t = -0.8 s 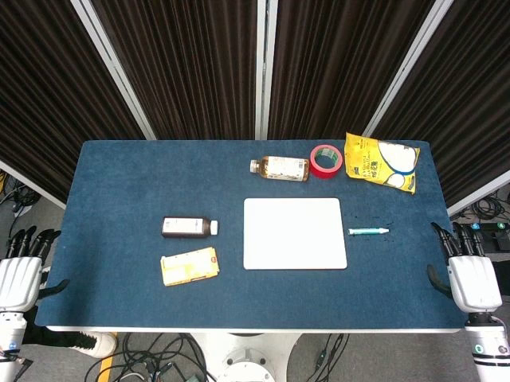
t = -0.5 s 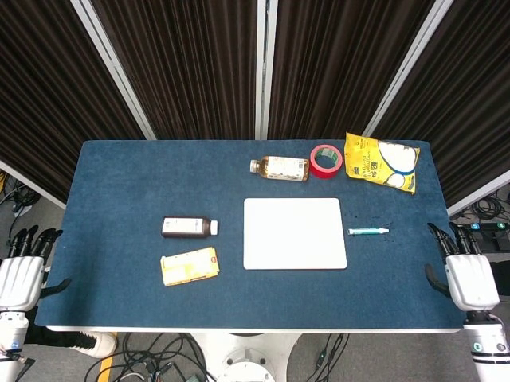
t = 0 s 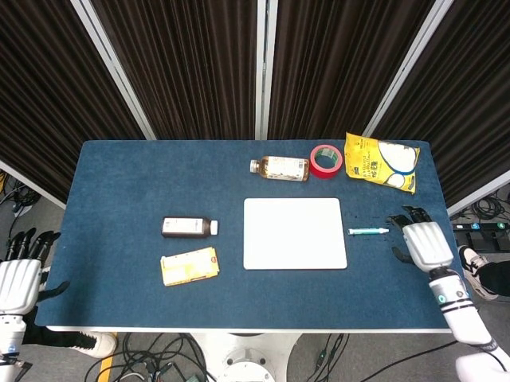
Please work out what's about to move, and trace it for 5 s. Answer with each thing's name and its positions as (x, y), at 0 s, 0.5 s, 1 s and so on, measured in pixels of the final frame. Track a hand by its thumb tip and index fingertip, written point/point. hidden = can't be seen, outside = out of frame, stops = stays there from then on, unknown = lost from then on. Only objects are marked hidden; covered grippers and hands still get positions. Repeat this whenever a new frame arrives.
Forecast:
teal and white marker pen: (368, 232) (368, 232) (368, 232) (368, 231) (341, 224) (308, 218) (286, 216) (281, 215) (282, 216) (292, 216) (291, 214)
right robot hand: (394, 248)/(388, 218) (370, 242)/(363, 218) (361, 238)/(354, 217) (359, 237)/(352, 217) (337, 226)/(332, 212) (307, 218)/(305, 207) (287, 215)/(287, 205) (282, 213)/(283, 204) (283, 214)/(284, 205) (293, 214)/(294, 205) (292, 213)/(293, 204)

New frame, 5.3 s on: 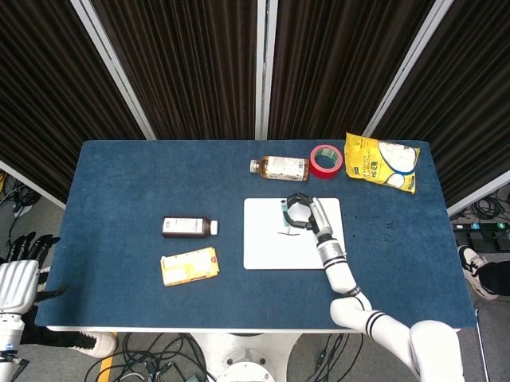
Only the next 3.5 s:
teal and white marker pen: (285, 215) (278, 236) (284, 222) (286, 224) (316, 225) (359, 223) (380, 231) (375, 232)
right robot hand: (286, 214)/(287, 205) (277, 235)/(274, 226) (284, 223)/(282, 213) (285, 226)/(282, 216) (312, 227)/(309, 215) (349, 227)/(346, 212) (365, 234)/(358, 219) (360, 236)/(345, 213)

